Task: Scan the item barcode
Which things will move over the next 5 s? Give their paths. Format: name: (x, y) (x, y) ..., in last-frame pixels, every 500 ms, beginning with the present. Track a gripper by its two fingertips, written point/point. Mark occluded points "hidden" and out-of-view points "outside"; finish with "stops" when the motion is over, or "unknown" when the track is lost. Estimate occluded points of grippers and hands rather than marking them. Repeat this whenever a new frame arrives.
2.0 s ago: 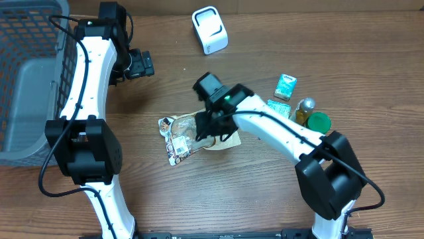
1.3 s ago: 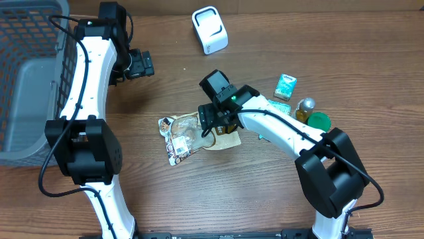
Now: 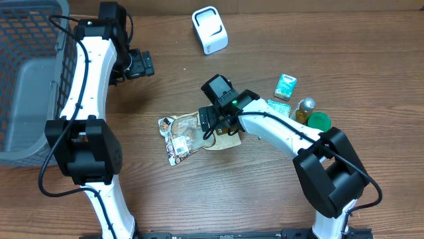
robot's left gripper: (118, 83)/(149, 74) (135, 94)/(159, 85) (166, 106)/(166, 106) (166, 121)/(168, 120) (166, 127)/(166, 127) (164, 132)/(164, 132) (168, 130)/(168, 130) (159, 112)/(160, 112) (164, 131)/(164, 131) (166, 140)/(166, 140) (167, 141)/(167, 141)
robot's right gripper: (206, 121)/(235, 116) (213, 115)/(241, 113) (212, 117)/(239, 115) (212, 117)/(239, 115) (212, 116)/(239, 114) (212, 116)/(239, 114) (212, 116)/(238, 114) (211, 116)/(238, 114) (210, 116)/(236, 114) stops

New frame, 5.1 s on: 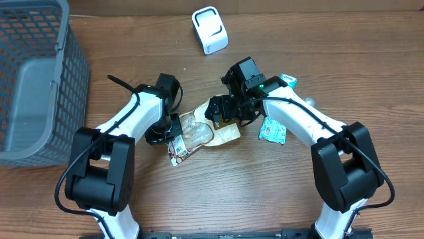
robot's left gripper: (167, 141)/(167, 141) (167, 141)/(167, 141) (167, 141)/(167, 141) (167, 141)/(167, 141) (167, 141)/(167, 141) (161, 127)/(161, 127) (167, 138)/(167, 137) stops
robot's right gripper: (208, 116)/(231, 114) (199, 102)/(223, 98) (196, 120)/(219, 114) (202, 129)/(225, 123) (194, 133)/(219, 130) (191, 135)/(216, 132) (194, 136)/(220, 133) (198, 133)/(225, 130) (201, 125)/(230, 122) (197, 133)/(225, 132) (207, 130)/(236, 130)

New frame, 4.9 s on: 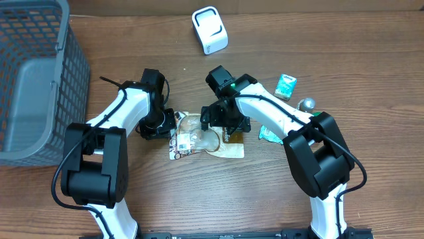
tan snack pouch with clear window: (205, 135) (208, 135) (211, 136) (213, 136) (213, 135) (204, 137) (199, 136) (197, 135) stops
robot's left gripper: (168, 136)/(168, 136) (169, 138)/(169, 138) (180, 126)/(180, 126) (181, 132)/(181, 132) (181, 132)/(182, 132) (181, 132)/(181, 132) (181, 131)/(181, 131) (181, 131)/(181, 131) (181, 132)/(181, 132) (147, 105)/(152, 103) (111, 103)/(142, 95)
robot's right gripper: (205, 129)/(234, 130) (204, 131)/(232, 129) (202, 131)/(230, 129) (209, 119)/(239, 117) (213, 125)/(242, 125) (193, 129)/(217, 131) (189, 130)/(207, 131) (192, 131)/(202, 132) (196, 133)/(200, 133) stops

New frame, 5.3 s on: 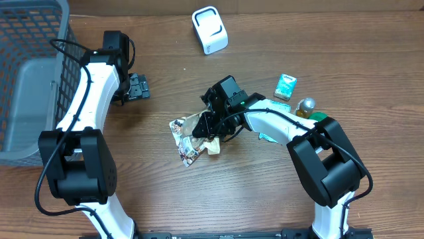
tan snack pouch with clear window: (195, 136) (195, 136) (195, 136) (191, 134) (190, 118) (194, 110) (196, 110) (196, 111) (194, 101) (189, 79) (185, 60)
robot's right gripper: (195, 135)/(200, 134) (197, 135)/(201, 134) (198, 135)/(200, 134) (195, 134)/(197, 134) (193, 118)/(195, 117) (199, 108)/(201, 106) (200, 110)/(202, 108) (201, 111)/(203, 110) (199, 108)/(201, 106) (196, 77)/(198, 74) (197, 57)/(199, 54)

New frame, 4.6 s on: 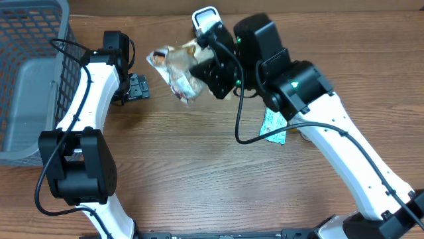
tan snack pouch with clear window: (187, 70) (184, 57) (193, 37) (192, 23) (196, 14) (202, 9) (203, 8) (204, 9) (210, 8) (221, 60) (231, 110)
robot's right gripper: (195, 69)/(197, 66) (195, 55)/(197, 53) (199, 41)/(201, 39) (197, 23)/(198, 20) (197, 13)/(198, 11) (208, 8)/(209, 6) (208, 10)/(209, 9) (210, 13)/(211, 11) (221, 7)/(223, 6) (228, 71)/(230, 70) (235, 108)/(238, 107)

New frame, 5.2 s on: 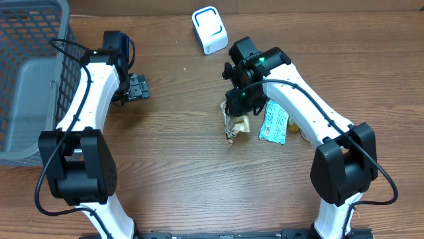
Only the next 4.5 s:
robot's left gripper: (109, 102)/(140, 96) (109, 102)/(140, 95) (109, 102)/(140, 96) (109, 102)/(140, 96) (109, 102)/(140, 95) (109, 102)/(140, 95) (90, 84)/(126, 73) (64, 82)/(107, 67) (60, 84)/(104, 68) (57, 92)/(101, 76)
robot's right gripper: (233, 113)/(244, 108) (235, 98)/(266, 91) (237, 86)/(269, 83) (236, 83)/(267, 80) stops

